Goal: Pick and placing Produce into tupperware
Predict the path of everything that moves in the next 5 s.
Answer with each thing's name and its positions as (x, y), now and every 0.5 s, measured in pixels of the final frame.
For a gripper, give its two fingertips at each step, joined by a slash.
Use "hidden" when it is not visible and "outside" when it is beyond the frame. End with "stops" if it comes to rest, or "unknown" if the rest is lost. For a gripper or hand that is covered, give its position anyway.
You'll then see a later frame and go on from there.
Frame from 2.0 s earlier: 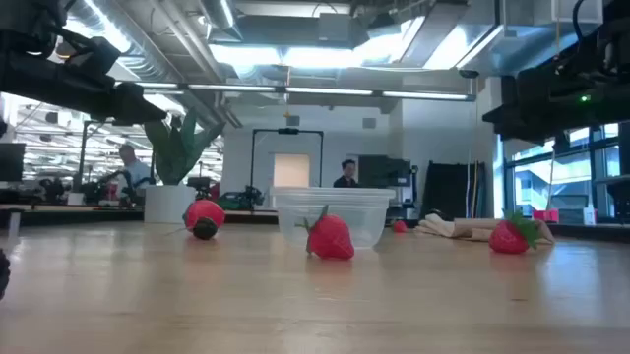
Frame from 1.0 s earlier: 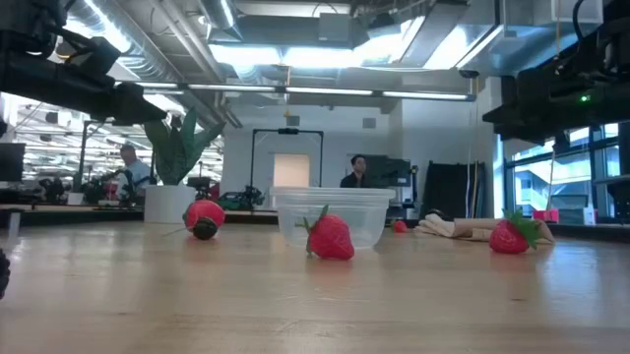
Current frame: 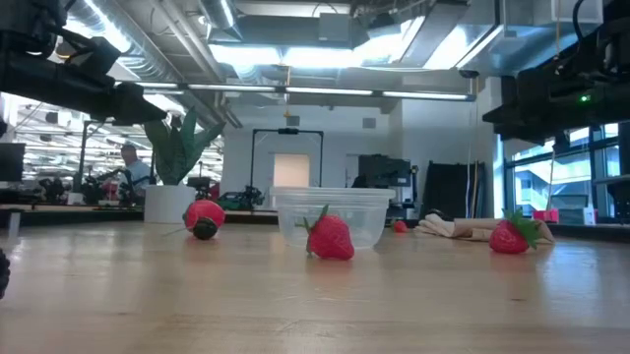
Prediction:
robot's right gripper: (482, 120)/(493, 132) (482, 120)/(493, 132) (482, 120)/(493, 132) (482, 120)/(493, 132) (482, 118)/(493, 130) (481, 117)/(493, 130) (480, 109)/(493, 134) (463, 59)/(475, 79) (399, 116)/(414, 127) (395, 183)/(406, 186) (395, 227)/(404, 225)

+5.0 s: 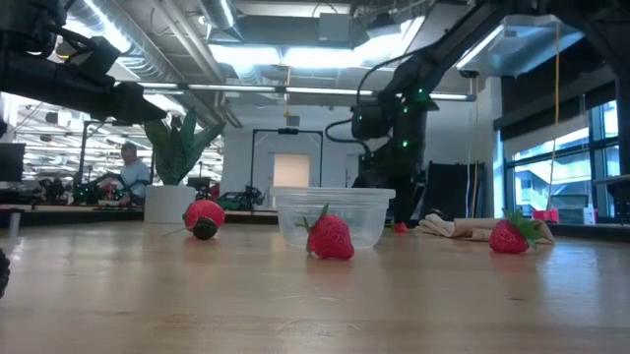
small red strawberry: (399, 226) (399, 226) (399, 226) (399, 226) (400, 226) hidden hidden (326, 141) (330, 185) (329, 208) (329, 221)
robot's right gripper: (395, 227)/(404, 225) (390, 232)/(397, 230) (390, 232)/(397, 230) (392, 239)/(400, 237) (396, 241)/(402, 239) (397, 240)/(402, 239) (355, 165)/(357, 169) (322, 119)/(320, 125) (334, 194)/(333, 197) (318, 188)/(319, 191) (329, 193)/(331, 194)

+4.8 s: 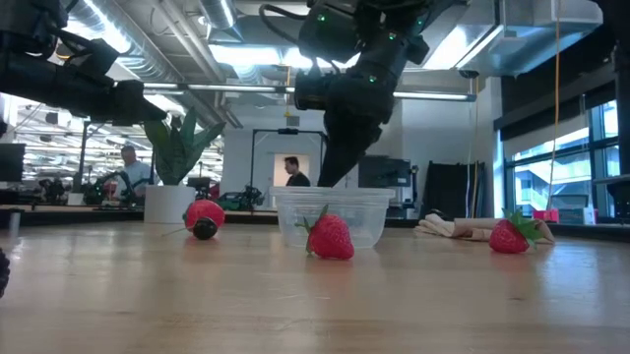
leafy red strawberry: (513, 235) (513, 235) (513, 235) (513, 235) (506, 235) (505, 235) (481, 211) (420, 151) (374, 174) (336, 193) (335, 201)
robot's right gripper: (319, 189)/(320, 193) (391, 182)/(379, 184) (501, 171)/(466, 177) (521, 192)/(489, 196) (526, 244)/(501, 236) (517, 250)/(495, 244) (510, 249)/(500, 245) (413, 154)/(410, 159) (317, 126)/(319, 133) (332, 202)/(334, 203) (330, 202)/(332, 203)

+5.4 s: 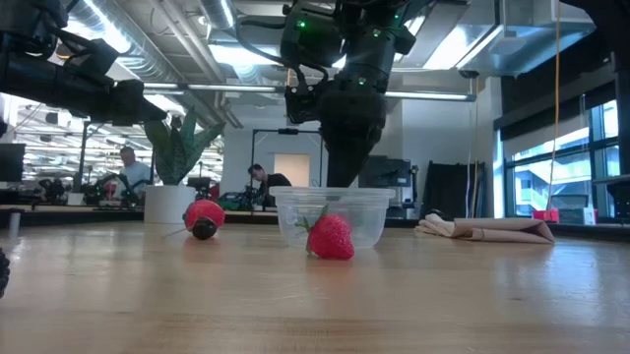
robot's right gripper: (329, 201)/(332, 203) (290, 89)/(294, 96) (294, 51)/(311, 78) (286, 63)/(331, 98) (312, 182)/(359, 189) (308, 182)/(355, 190) (287, 175)/(337, 187) (286, 175)/(335, 188) (277, 174)/(342, 190) (270, 172)/(345, 191) (282, 250)/(354, 253)

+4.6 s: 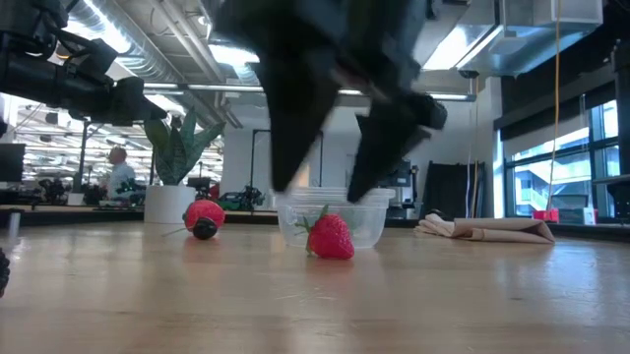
large red strawberry: (329, 237) (329, 237) (329, 237) (320, 222) (291, 137) (319, 67) (337, 188) (342, 211) (337, 227) stops
robot's right gripper: (279, 189)/(351, 203) (284, 253)/(354, 254) (290, 254)/(348, 255) (306, 255)/(333, 255) (233, 105)/(262, 124) (308, 78)/(325, 85) (321, 200)/(337, 201) (324, 222)/(342, 223) (317, 222)/(347, 223) (328, 86)/(354, 102) outside

